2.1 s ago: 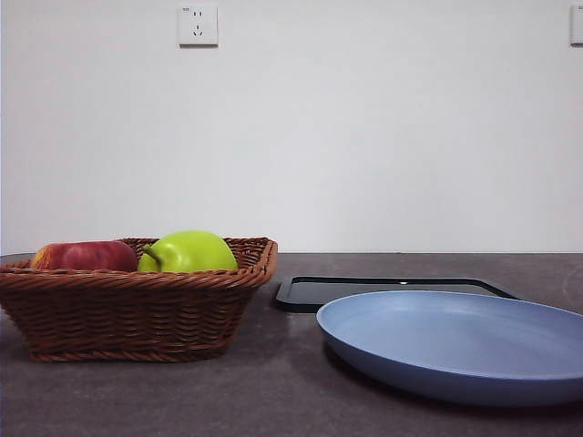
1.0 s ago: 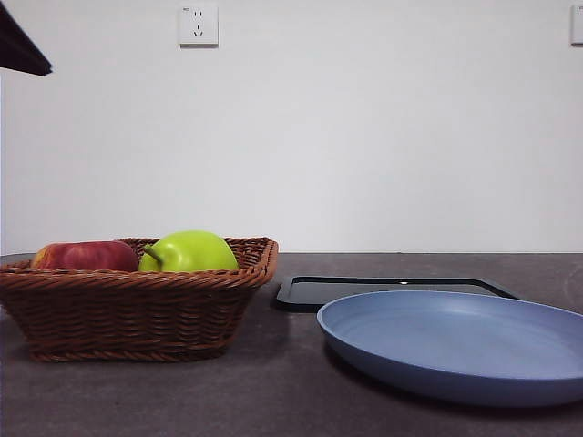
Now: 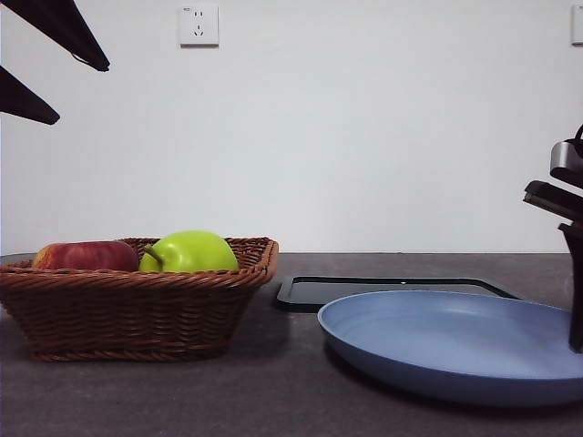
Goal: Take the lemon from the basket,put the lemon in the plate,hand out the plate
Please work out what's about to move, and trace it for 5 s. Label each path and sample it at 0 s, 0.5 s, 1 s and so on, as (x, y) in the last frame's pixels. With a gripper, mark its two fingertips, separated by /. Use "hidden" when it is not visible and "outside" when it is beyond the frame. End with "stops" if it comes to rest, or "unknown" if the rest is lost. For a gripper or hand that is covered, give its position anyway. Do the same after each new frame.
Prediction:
blue plate: (468, 346) (478, 301) (488, 258) (492, 247) (464, 241) (429, 237) (436, 247) (433, 250) (400, 244) (388, 272) (399, 281)
yellow lemon: hidden hidden hidden (162, 259) (250, 182) (377, 124) (417, 203) (420, 212) (383, 225) (375, 259) (386, 267)
left gripper: (108, 67)/(58, 120) (129, 90)/(73, 137) (178, 199)/(120, 223) (195, 261)/(144, 273) (292, 186)/(236, 206) (439, 133)/(364, 155) (432, 156)/(351, 176) (382, 77)/(304, 115) outside outside outside
right gripper: (575, 351)/(581, 375) (581, 296)/(581, 316) (581, 249)/(581, 267) (581, 238)/(581, 257) (570, 235)/(579, 254) (555, 232)/(575, 253) (562, 240)/(580, 260) (546, 240)/(560, 256) (484, 234)/(494, 242) (457, 265)/(475, 273) (460, 235)/(493, 247)

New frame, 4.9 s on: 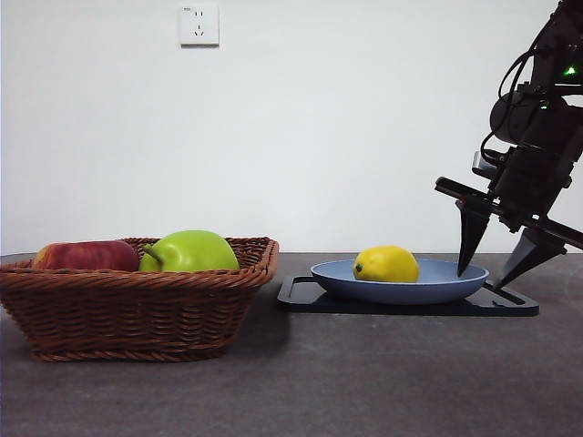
left gripper: outside outside (122, 28)/(57, 2) (42, 30)/(15, 44) (22, 48)/(0, 84) (24, 52)/(0, 88) outside outside outside outside outside
right gripper: (459, 276)/(494, 289) (464, 134)/(490, 144) (461, 2)/(495, 2) (529, 24)/(560, 40) (552, 32)/(581, 53) stops

